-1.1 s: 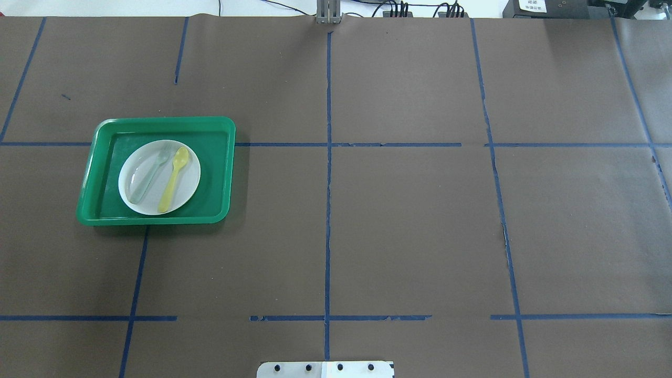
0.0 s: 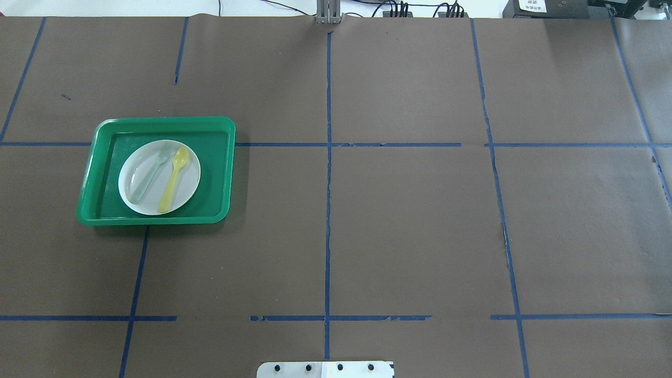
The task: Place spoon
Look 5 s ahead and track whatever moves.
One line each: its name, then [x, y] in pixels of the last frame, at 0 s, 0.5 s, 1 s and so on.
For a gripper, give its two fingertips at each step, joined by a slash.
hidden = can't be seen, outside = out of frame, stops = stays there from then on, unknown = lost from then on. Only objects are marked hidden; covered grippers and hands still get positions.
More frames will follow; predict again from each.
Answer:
yellow plastic spoon: [174, 177] [174, 177] [174, 177] [174, 177] [174, 177] [174, 177] [174, 177] [174, 177] [172, 176] [169, 169] [189, 156]
robot's left gripper: outside [30, 137]/[68, 148] [110, 153]/[147, 163] [138, 173]/[171, 180] [150, 179]/[175, 184] [154, 179]/[178, 184] [159, 178]/[182, 183] [162, 180]/[180, 184] [168, 181]/[174, 183] [161, 174]/[168, 174] [184, 163]/[191, 162]

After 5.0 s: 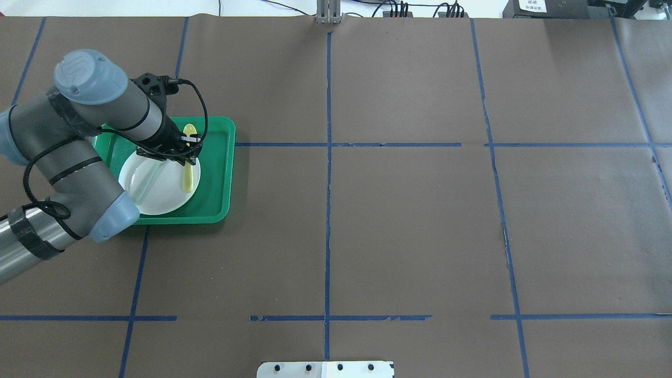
yellow plastic spoon: [189, 156] [209, 171] [215, 174] stops
robot's left gripper: [184, 163]/[191, 162] [207, 177]/[214, 176] [209, 178]/[216, 178] [207, 179]/[217, 178] [201, 167]/[219, 165] [146, 137]/[183, 134] [9, 106]/[55, 115] outside outside stops

